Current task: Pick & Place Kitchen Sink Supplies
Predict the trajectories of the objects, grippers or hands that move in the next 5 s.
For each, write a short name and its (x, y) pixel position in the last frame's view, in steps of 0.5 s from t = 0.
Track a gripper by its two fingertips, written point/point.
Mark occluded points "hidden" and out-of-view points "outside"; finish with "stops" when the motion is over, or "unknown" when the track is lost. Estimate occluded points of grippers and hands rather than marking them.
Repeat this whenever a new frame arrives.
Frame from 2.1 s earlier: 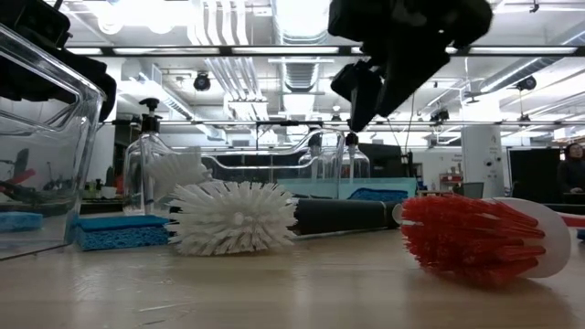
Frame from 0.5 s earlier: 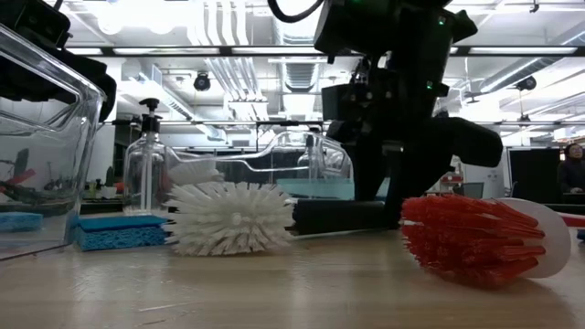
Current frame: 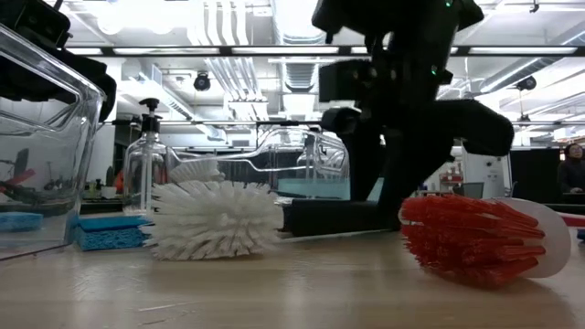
white dish brush with black handle: (254, 219) (253, 220) (251, 220) (254, 113) (261, 74) (272, 136) (274, 163) (273, 164) (271, 163) stops
white dish brush with black handle: (254, 191) (253, 191) (251, 192) (251, 192) (254, 192) (259, 192) (264, 191) stops
clear plastic bin: (258, 180) (257, 180) (256, 180) (257, 180) (259, 180) (265, 180) (270, 180) stops
red dish brush: (487, 238) (487, 238) (487, 238) (487, 238) (487, 238) (487, 238) (487, 238) (501, 228) (507, 223) stops
blue sponge: hidden hidden hidden hidden (376, 218) (380, 218) (385, 218) (395, 217) stops
robot's right gripper: (379, 218)/(356, 208) (350, 218)/(329, 207) (359, 220)/(346, 214) (330, 121)/(321, 119) (276, 83)/(281, 86) (280, 147)/(286, 149) (302, 177)/(305, 177) (304, 177)/(304, 176) (296, 153)/(296, 153) (344, 104)/(348, 116) (445, 100)/(412, 111)

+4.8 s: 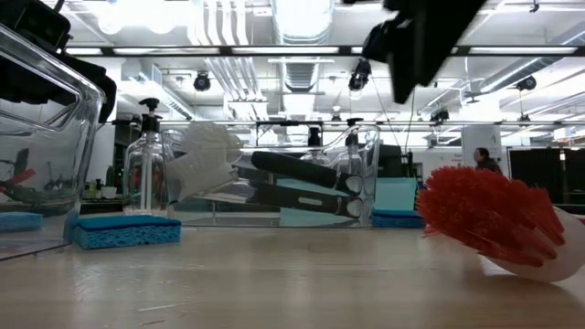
white dish brush with black handle: (267, 162) (267, 162) (267, 162) (267, 162) (267, 162) (240, 164) (240, 164) (240, 164) (250, 164) (266, 165) (282, 166)
white dish brush with black handle: (263, 189) (263, 189) (263, 189) (263, 189) (263, 189) (238, 190) (238, 190) (238, 190) (248, 190) (264, 190) (281, 190)
clear plastic bin: (271, 178) (271, 178) (271, 178) (271, 178) (271, 178) (241, 179) (241, 179) (241, 179) (252, 179) (271, 179) (290, 179)
red dish brush: (504, 224) (504, 224) (466, 206) (402, 175) (340, 60) (306, 41) (288, 23) (270, 77) (269, 113) (274, 136) (280, 160)
blue sponge: (399, 219) (399, 219) (399, 219) (399, 219) (399, 219) (399, 219) (399, 219) (399, 219) (402, 219) (409, 219) (415, 219)
robot's right gripper: (421, 87)/(400, 102) (478, 145)/(433, 148) (502, 248)/(455, 236) (433, 203)/(427, 201) (328, 73)/(326, 76) (284, 29)/(285, 33) (270, 11)/(272, 13) (250, 87)/(252, 88) (264, 120)/(266, 121) (271, 151)/(273, 152) (260, 122)/(268, 128)

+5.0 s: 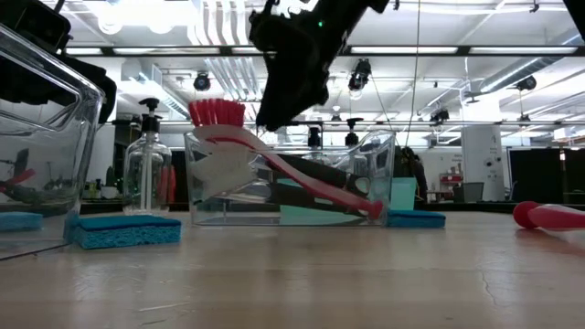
white dish brush with black handle: (282, 166) (282, 166) (282, 166) (282, 166) (282, 166) (276, 166) (249, 164) (246, 164) (245, 164) (261, 164) (280, 166)
white dish brush with black handle: (281, 190) (281, 190) (281, 190) (281, 190) (281, 190) (274, 190) (240, 190) (237, 190) (236, 190) (254, 190) (276, 190)
clear plastic bin: (290, 179) (290, 179) (290, 179) (290, 179) (290, 179) (282, 179) (246, 179) (242, 179) (241, 179) (260, 179) (283, 179)
red dish brush: (280, 160) (280, 160) (280, 160) (280, 160) (280, 160) (271, 161) (230, 166) (225, 167) (224, 167) (241, 167) (264, 168)
red dish brush: (574, 219) (574, 219) (574, 219) (573, 220) (572, 221) (542, 206) (466, 126) (315, 35) (272, 76) (291, 116) (303, 139)
robot's right gripper: (260, 122)/(268, 128) (351, 89)/(363, 101) (476, 152)/(491, 147) (553, 197)/(569, 185) (570, 243)/(583, 231) (507, 227)/(512, 223) (387, 129)/(390, 132) outside (233, 40)/(237, 43) (250, 94)/(254, 96) (259, 109)/(263, 112)

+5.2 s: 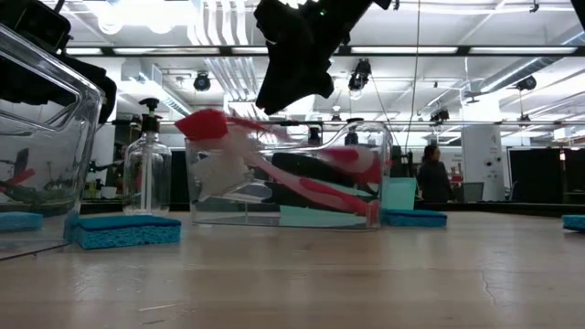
red dish brush: (303, 149) (300, 167) stops
blue sponge: (580, 224) (580, 224) (580, 224) (580, 224) (575, 221) (551, 204) (526, 188) (429, 120) (333, 54) (256, 5) hidden
robot's left gripper: (95, 87)/(94, 87) (94, 87)/(94, 87) (95, 87)/(94, 87) (94, 87)/(94, 87) (95, 87)/(94, 87) (94, 87)/(94, 87) (94, 87)/(94, 87) (95, 87)/(94, 87) (95, 87)/(94, 87) (104, 61)/(104, 61) (100, 35)/(86, 24)
robot's right gripper: (259, 108)/(266, 113) (287, 87)/(296, 99) (423, 96)/(436, 102) (561, 167)/(574, 157) outside outside (499, 177)/(499, 177) (410, 81)/(410, 81) outside outside outside

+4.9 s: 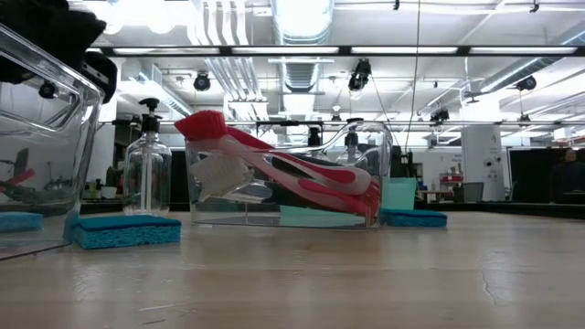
robot's left gripper: (98, 37)/(92, 32) (114, 13)/outside outside outside outside outside outside outside outside outside outside
robot's right gripper: outside outside outside outside outside outside outside (335, 66)/(335, 67) (380, 135)/(380, 135) (404, 171)/(404, 171) (462, 225)/(459, 219)

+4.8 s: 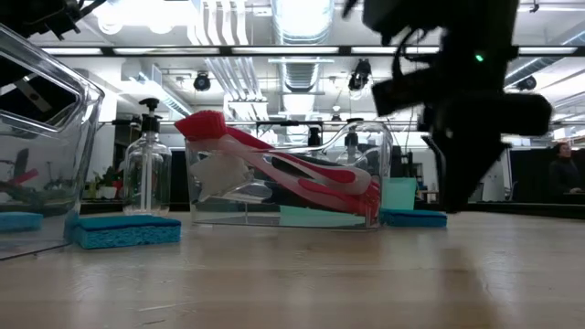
blue sponge: (413, 218) (413, 218) (413, 218) (413, 218) (413, 218) (413, 218) (413, 217) (417, 189) (425, 126) hidden hidden
robot's right gripper: (448, 211)/(445, 207) (454, 223)/(449, 215) (462, 215)/(455, 207) (453, 205)/(447, 198) (438, 212)/(433, 198) (435, 230)/(431, 214) (430, 227)/(429, 221) (455, 219)/(455, 219) (464, 120)/(464, 120) outside outside

